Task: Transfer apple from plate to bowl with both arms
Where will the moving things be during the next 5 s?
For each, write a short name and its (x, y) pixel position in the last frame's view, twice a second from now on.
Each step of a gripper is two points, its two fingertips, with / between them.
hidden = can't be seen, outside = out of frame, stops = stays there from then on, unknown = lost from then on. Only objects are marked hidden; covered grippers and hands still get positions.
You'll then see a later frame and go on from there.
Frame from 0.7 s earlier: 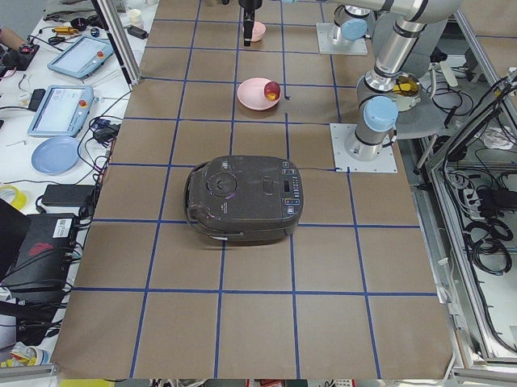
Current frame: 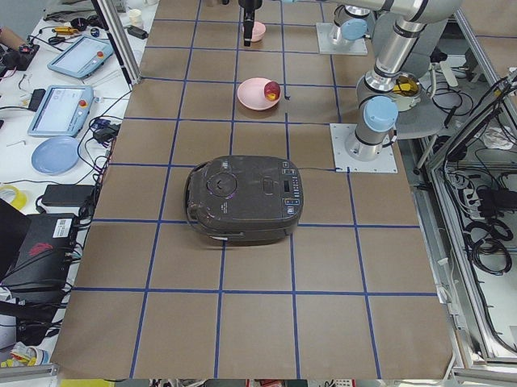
red-yellow apple: (272, 91) (272, 91) (272, 91) (272, 91) (272, 91) (270, 89) (266, 84) (261, 80) (256, 74) (251, 69) (246, 64)
small pink bowl: (254, 31) (254, 31) (254, 31) (254, 31) (254, 31) (254, 31) hidden hidden hidden hidden (254, 45)
left gripper: (247, 46)/(247, 41) (249, 53)/(249, 47) (251, 59)/(251, 54) (253, 66)/(253, 60) (264, 83)/(264, 76) (269, 92)/(269, 85) (265, 87)/(265, 80) (260, 83)/(260, 76) (256, 78)/(256, 71) (251, 72)/(251, 66) (247, 67)/(246, 61)

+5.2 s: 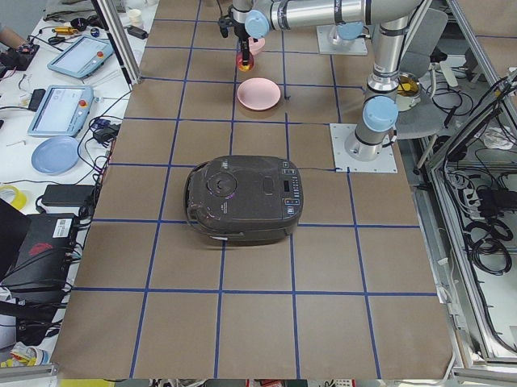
red-yellow apple: (245, 62) (246, 62) (246, 62) (247, 61) (248, 56) (253, 52) (257, 52) (257, 55) (256, 59) stops
small pink bowl: (254, 45) (257, 53) (258, 58) stops
left gripper: (246, 65)/(245, 59) (247, 65)/(245, 59) (248, 65)/(246, 59) (250, 64)/(246, 58) (252, 59)/(247, 53) (257, 56)/(251, 50) (261, 55)/(254, 49) (261, 57)/(254, 52) (260, 59)/(254, 54) (257, 58)/(254, 53) (254, 55)/(252, 50)
right gripper: (256, 42)/(256, 39) (259, 50)/(259, 46) (261, 56)/(261, 52) (259, 58)/(260, 54) outside outside outside outside outside outside outside

